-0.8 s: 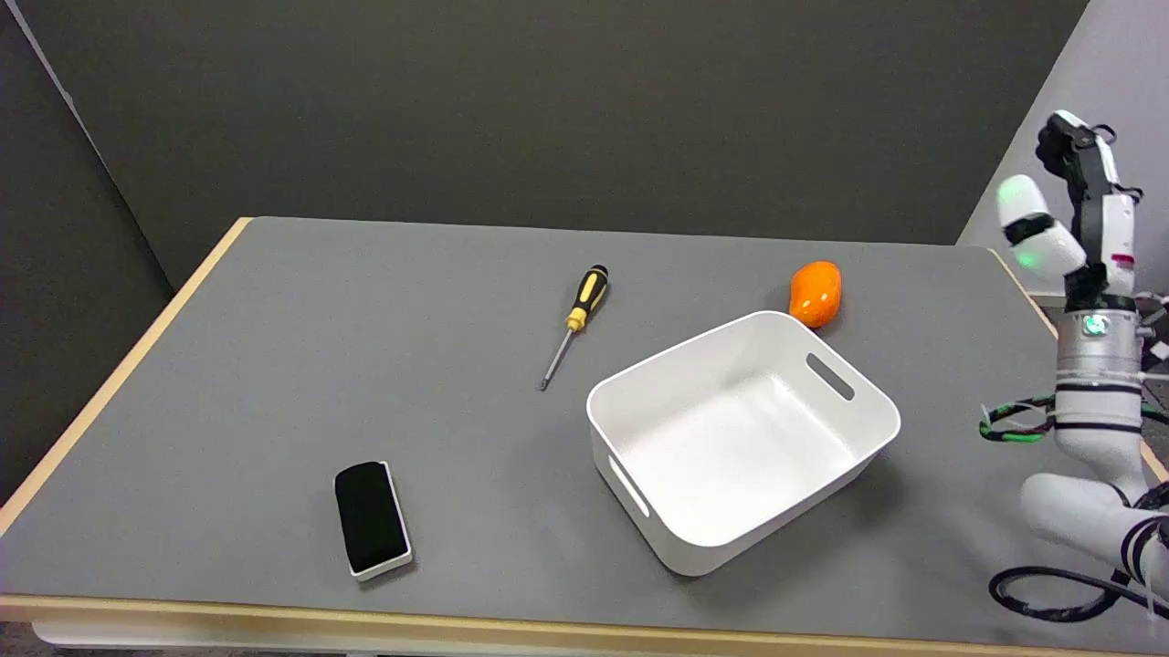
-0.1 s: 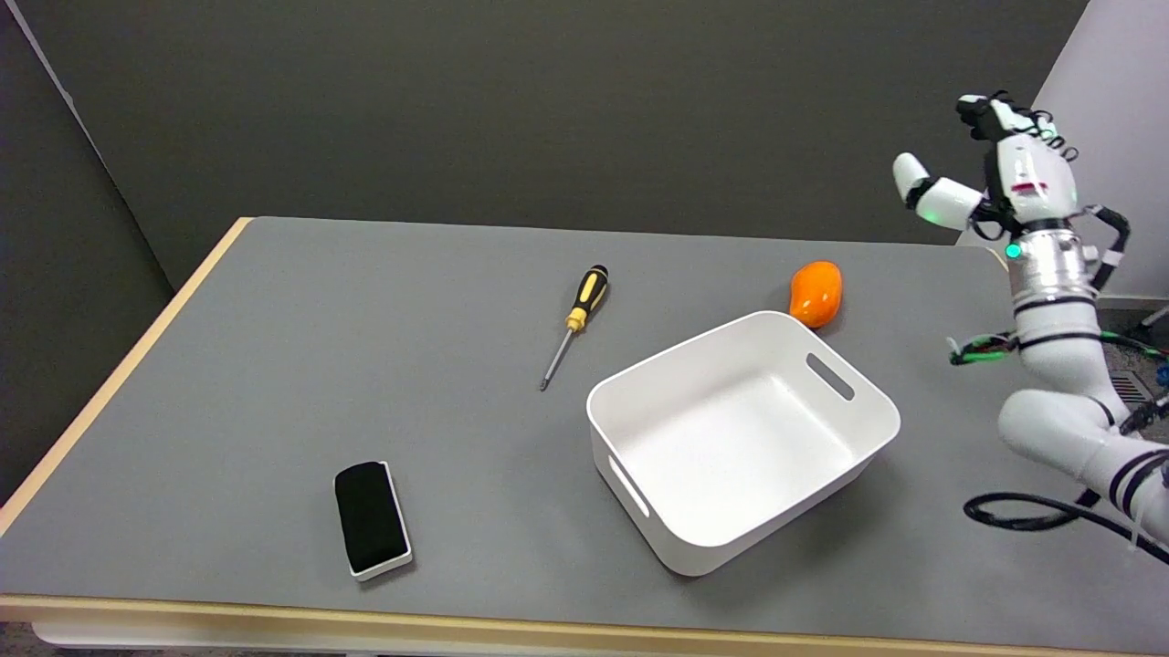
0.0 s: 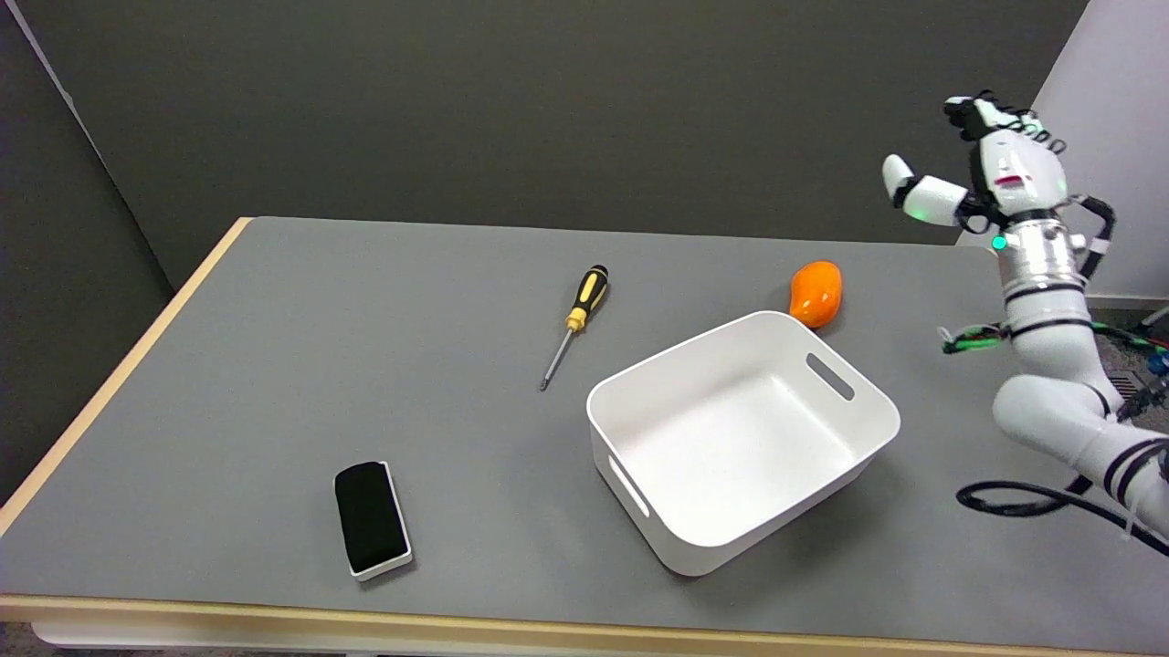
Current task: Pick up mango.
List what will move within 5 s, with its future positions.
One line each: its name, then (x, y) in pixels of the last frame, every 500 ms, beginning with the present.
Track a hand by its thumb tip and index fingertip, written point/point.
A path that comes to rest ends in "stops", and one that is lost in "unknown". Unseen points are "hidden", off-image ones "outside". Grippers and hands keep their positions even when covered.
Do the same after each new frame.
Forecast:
white five-fingered robot hand: (891, 161)/(950, 106) (820, 192)/(860, 155) (812, 226)/(848, 187) (803, 260)/(835, 218) (817, 245)/(850, 199) (824, 236)/(858, 190) (814, 251)/(848, 206) (796, 271)/(832, 227) (780, 286)/(817, 241) (777, 296)/(806, 248) (778, 305)/(800, 255)

